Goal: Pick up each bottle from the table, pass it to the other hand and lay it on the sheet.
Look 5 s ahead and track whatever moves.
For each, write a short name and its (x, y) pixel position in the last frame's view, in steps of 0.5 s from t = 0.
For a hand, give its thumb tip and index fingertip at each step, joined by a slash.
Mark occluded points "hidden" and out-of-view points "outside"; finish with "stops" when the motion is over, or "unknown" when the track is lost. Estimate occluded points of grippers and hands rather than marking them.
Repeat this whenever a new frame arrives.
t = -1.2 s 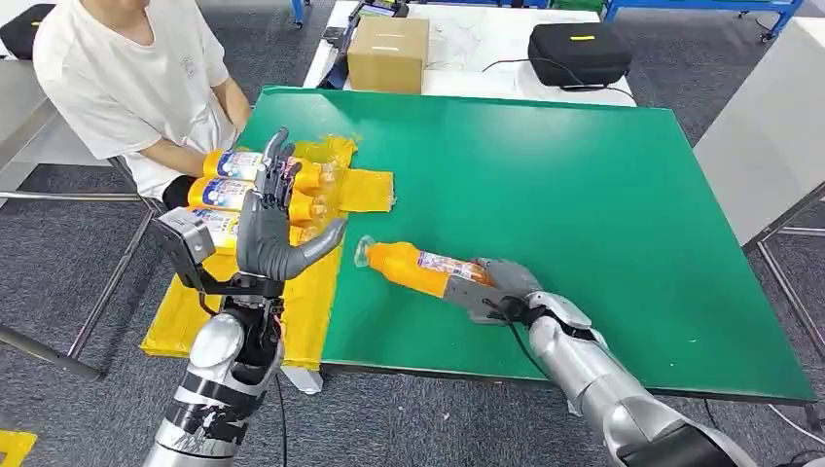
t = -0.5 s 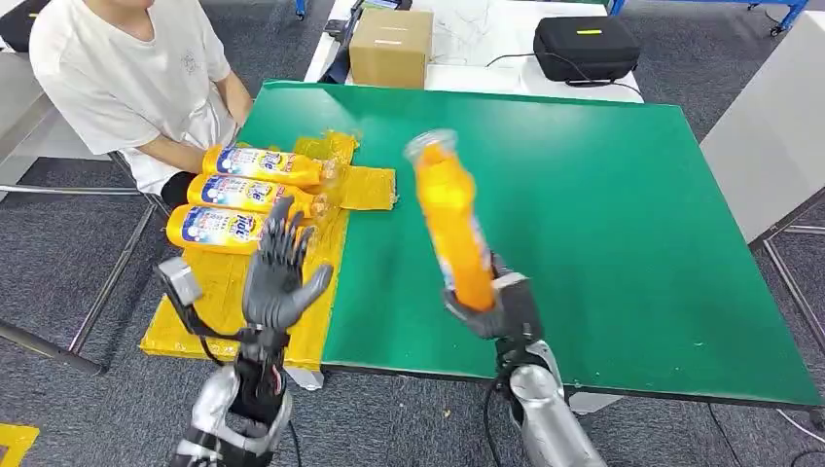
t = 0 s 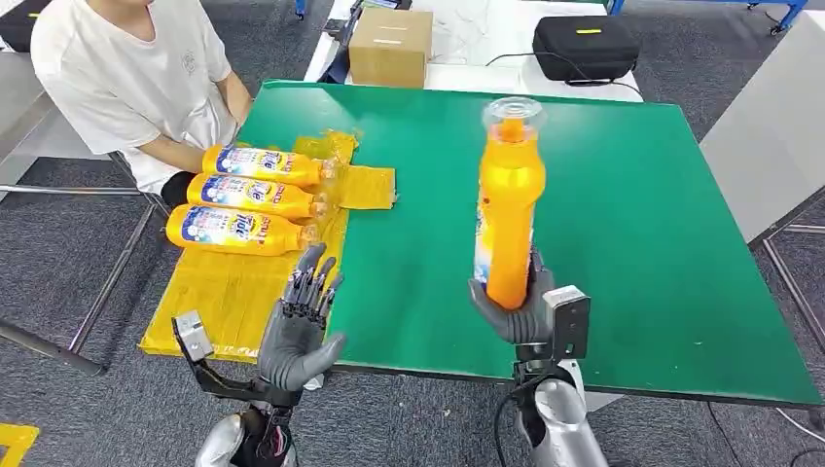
orange detergent bottle: (509, 208) (378, 270) (325, 302) (336, 301) (353, 299) (369, 297) (344, 273) (333, 261) (329, 254) (266, 271) (246, 292)
left robot hand: (342, 338)/(320, 245) (353, 348)/(327, 254) (351, 334)/(340, 241) (344, 338)/(326, 264) (358, 340)/(335, 269) (372, 343)/(344, 273) (351, 310)/(315, 251) (343, 294)/(309, 237) (340, 284)/(312, 227) (286, 281)/(281, 239) (269, 302)/(269, 260)
right robot hand: (473, 283)/(531, 248) (397, 339)/(421, 270) (360, 366)/(373, 290) (355, 377)/(370, 294) (359, 372)/(382, 302) (364, 367)/(395, 309) (397, 333)/(398, 272) (416, 320)/(410, 258) (431, 313)/(424, 253) (477, 342)/(476, 271) (506, 339)/(504, 267)

